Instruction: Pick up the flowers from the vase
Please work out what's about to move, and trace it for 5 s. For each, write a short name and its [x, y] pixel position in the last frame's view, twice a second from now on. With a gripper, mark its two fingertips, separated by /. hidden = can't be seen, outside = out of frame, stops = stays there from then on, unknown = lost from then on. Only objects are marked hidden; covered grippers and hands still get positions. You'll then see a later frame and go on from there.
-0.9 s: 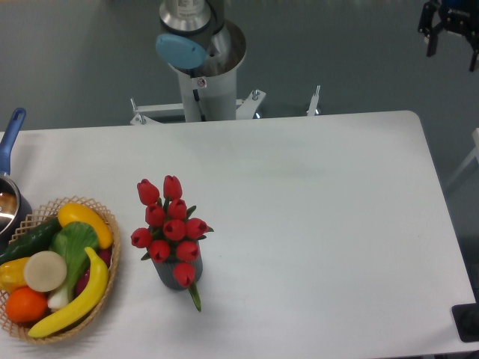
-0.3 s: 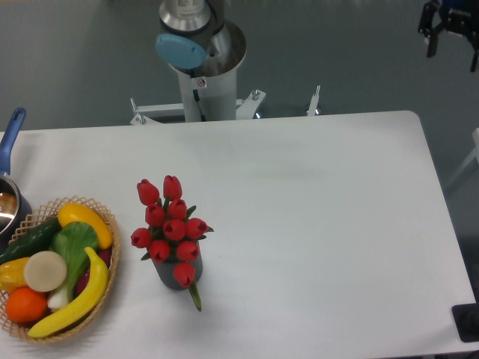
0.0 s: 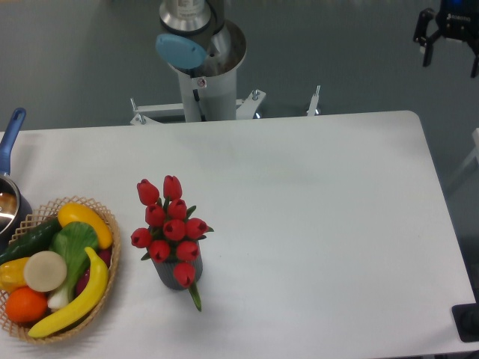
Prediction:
gripper: [467, 76]/[422, 67] [456, 96]/[406, 90] [421, 146]/[371, 138] [381, 180]/[331, 160] [348, 195]/[300, 171] [309, 212]/[266, 184] [261, 213]/[224, 183] [230, 219]/[199, 187] [212, 229]/[183, 194] [198, 237]/[171, 200] [190, 246]/[165, 208]

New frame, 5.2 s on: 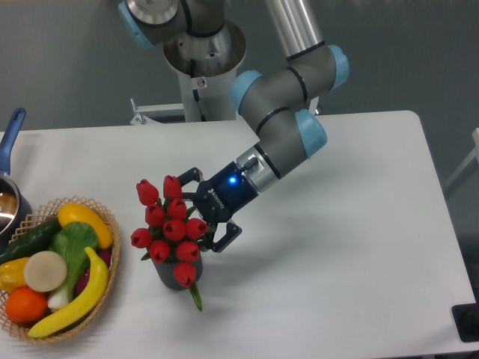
red tulip bouquet: [171, 234] [171, 233] [169, 232] [168, 229] [162, 219] [157, 207] [157, 200] [158, 193] [189, 180] [278, 164] [376, 148]
gripper: [189, 247]/[164, 209] [179, 252]/[158, 218] [175, 248]/[159, 223] [175, 246]/[161, 223] [169, 235]/[153, 212] [167, 228]/[150, 204] [169, 224]/[151, 200] [170, 220]/[151, 195] [189, 213]/[167, 187] [259, 204]/[234, 183] [386, 173]/[355, 158]

